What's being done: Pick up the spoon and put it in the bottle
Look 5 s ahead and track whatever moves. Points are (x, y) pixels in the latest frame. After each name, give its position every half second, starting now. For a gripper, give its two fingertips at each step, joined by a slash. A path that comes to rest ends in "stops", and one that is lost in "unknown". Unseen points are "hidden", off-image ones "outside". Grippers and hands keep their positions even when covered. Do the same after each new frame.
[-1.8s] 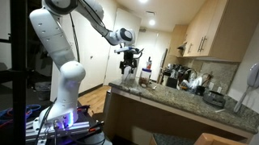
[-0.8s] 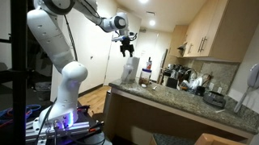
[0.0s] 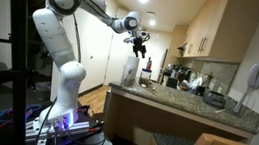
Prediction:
gripper: (144, 58)/(138, 57) (160, 64)/(154, 61) (164, 67)/(159, 64) (159, 75)/(152, 72) (159, 79)/(151, 76) (157, 82)/(149, 79) (159, 86)/(151, 83) (158, 87)/(151, 85) (159, 89)/(152, 87) (157, 88)/(155, 88) (157, 89)/(157, 89)

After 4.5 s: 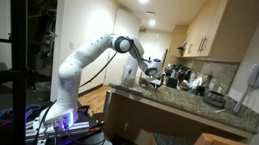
white plastic spoon: (155, 87) hidden hidden hidden (150, 59) (140, 56) (137, 59) (134, 60) (132, 62) (131, 64) (129, 67)
gripper: (157, 88)/(155, 88) (157, 89)/(157, 89) (161, 78)/(161, 78) (160, 68)/(160, 68) (153, 57)/(153, 57) (142, 56)/(141, 55) (139, 57)/(139, 57) (133, 59)/(133, 58) (132, 60)/(132, 60) (128, 63)/(128, 63) (128, 64)/(128, 64)

